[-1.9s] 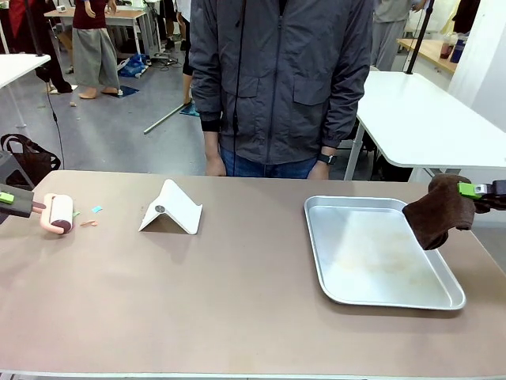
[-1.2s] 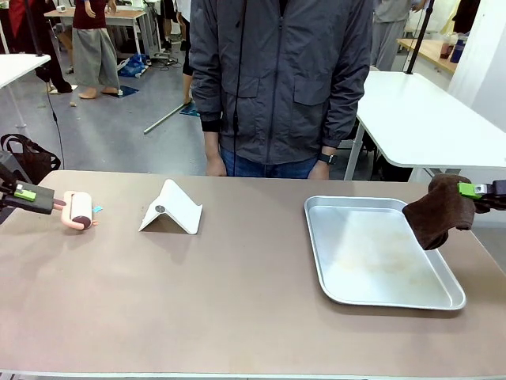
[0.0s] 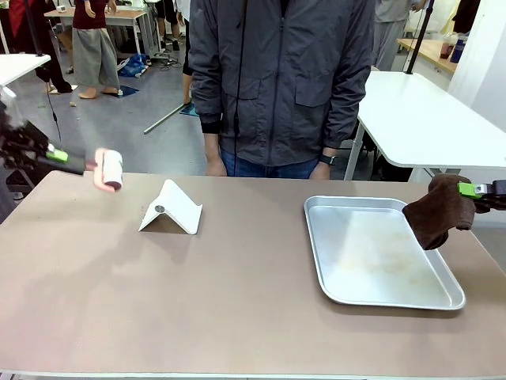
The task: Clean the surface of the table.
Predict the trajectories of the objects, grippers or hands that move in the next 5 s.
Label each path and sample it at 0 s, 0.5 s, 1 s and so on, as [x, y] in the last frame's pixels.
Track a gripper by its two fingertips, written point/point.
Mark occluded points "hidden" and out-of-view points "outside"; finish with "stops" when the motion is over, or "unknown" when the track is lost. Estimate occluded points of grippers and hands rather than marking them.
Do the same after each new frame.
pink lint roller with black handle: [85, 166] [38, 139] [3, 162] hidden hidden [1, 177] [7, 175] [38, 165] [78, 158] [151, 172] [182, 179]
brown cloth: [440, 211] [440, 211] [440, 211] [440, 211] [440, 211] [440, 211] [428, 206] [371, 182] [315, 168] [272, 205] [258, 224]
green paper scrap: [120, 164] [80, 128] [13, 149] hidden hidden hidden hidden hidden [127, 160] [191, 177] [216, 183]
orange paper scrap: hidden hidden hidden hidden hidden hidden hidden hidden hidden [171, 185] [203, 190]
magenta paper scrap: [121, 178] [80, 150] [13, 173] hidden hidden hidden hidden hidden [114, 183] [184, 194] [215, 198]
robot's left gripper: [64, 157]/[61, 162] outside outside outside outside outside outside outside [44, 136]/[45, 145] [132, 155]/[129, 162] [164, 166]/[159, 173]
robot's right gripper: [454, 191]/[456, 190] [453, 191]/[456, 190] [454, 191]/[456, 190] [454, 191]/[456, 190] [454, 191]/[456, 189] [454, 191]/[456, 189] [454, 191]/[456, 189] [435, 180]/[437, 179] [323, 147]/[323, 146] [270, 188]/[270, 187] [262, 208]/[261, 207]

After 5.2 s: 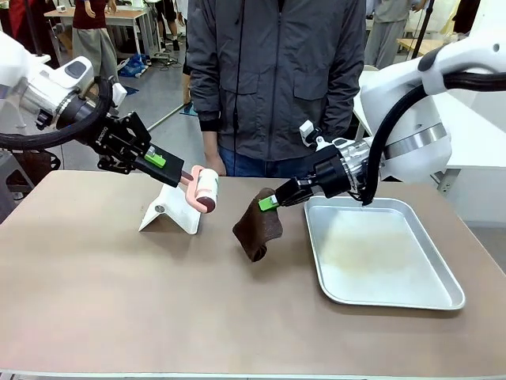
pink lint roller with black handle: [183, 180] [186, 185] [189, 191] [180, 199] stops
brown cloth: [259, 225] [260, 235] [262, 245] [263, 245] stops
blue paper scrap: hidden hidden [202, 188] [194, 196] stops
orange paper scrap: [204, 190] [204, 196] [205, 201] [196, 210] stops
robot's left gripper: [165, 167]/[160, 173] [171, 175]/[165, 181] [177, 175]/[171, 180] [172, 184]/[165, 187] [171, 186]/[164, 189] [177, 179]/[151, 192] [171, 176]/[143, 189] [148, 168]/[119, 185] [94, 175]/[80, 205] [51, 168]/[56, 207] [60, 180]/[61, 217]
robot's right gripper: [261, 208]/[260, 207] [264, 220]/[263, 220] [265, 228]/[264, 227] [269, 228]/[267, 227] [269, 229]/[268, 228] [278, 229]/[265, 225] [285, 230]/[270, 228] [305, 208]/[286, 210] [332, 202]/[324, 189] [365, 202]/[372, 176] [353, 202]/[357, 179]

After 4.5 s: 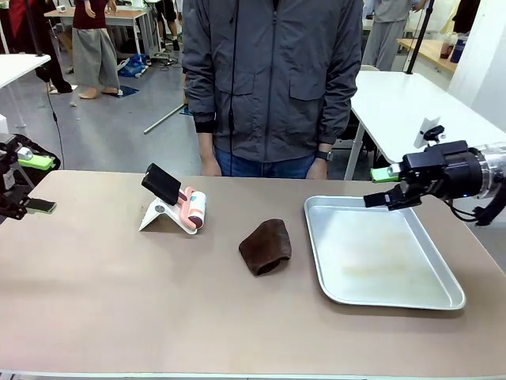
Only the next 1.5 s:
robot's left gripper: [51, 168]/[56, 207] [60, 180]/[61, 217] stops
robot's right gripper: [365, 202]/[372, 176] [353, 202]/[357, 179] stops

